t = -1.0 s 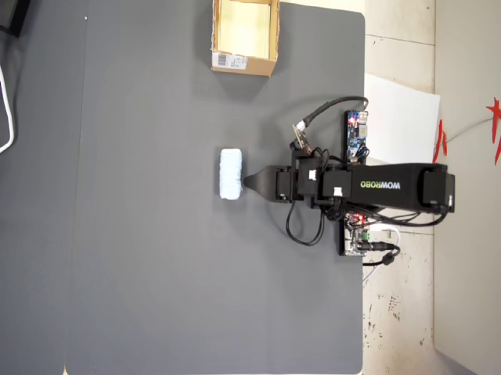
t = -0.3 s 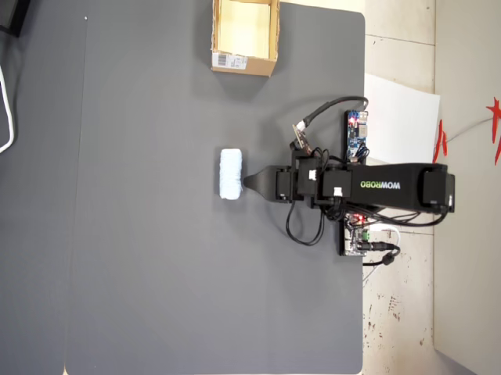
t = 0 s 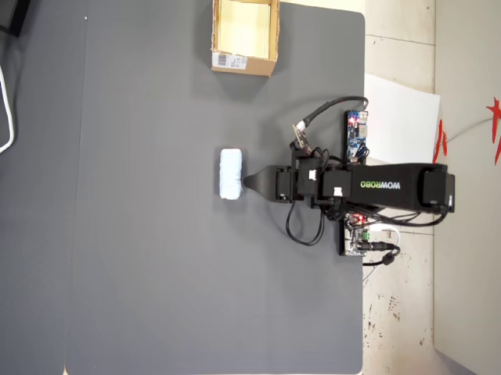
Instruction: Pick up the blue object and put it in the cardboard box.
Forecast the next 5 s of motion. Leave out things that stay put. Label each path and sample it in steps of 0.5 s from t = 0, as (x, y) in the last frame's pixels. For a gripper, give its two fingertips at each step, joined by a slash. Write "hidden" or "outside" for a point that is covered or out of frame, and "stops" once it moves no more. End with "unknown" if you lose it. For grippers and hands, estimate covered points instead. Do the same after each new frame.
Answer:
light blue sponge block: (230, 173) (230, 173) (230, 173) (230, 173) (230, 173) (230, 173) (230, 173) (230, 173) (230, 171) (226, 149) (227, 79)
black robot gripper: (243, 182)/(247, 182) (243, 182)/(247, 182) (243, 182)/(247, 182) (243, 182)/(247, 182) (243, 182)/(247, 182) (243, 182)/(247, 182) (243, 180)/(247, 180) (226, 175)/(248, 177) (217, 173)/(241, 174) (213, 151)/(234, 155) (218, 74)/(235, 86)

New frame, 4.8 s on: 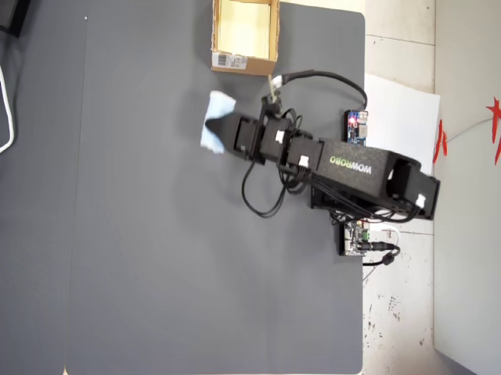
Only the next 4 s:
light blue sponge block: (218, 122) (240, 16) (250, 15) (245, 12) stops
black robot gripper: (206, 123)/(226, 130) (236, 1)/(247, 21) (247, 2)/(258, 22) (227, 18)/(242, 40) (220, 106)/(231, 118) (230, 173)/(235, 175) (240, 182)/(244, 182) stops

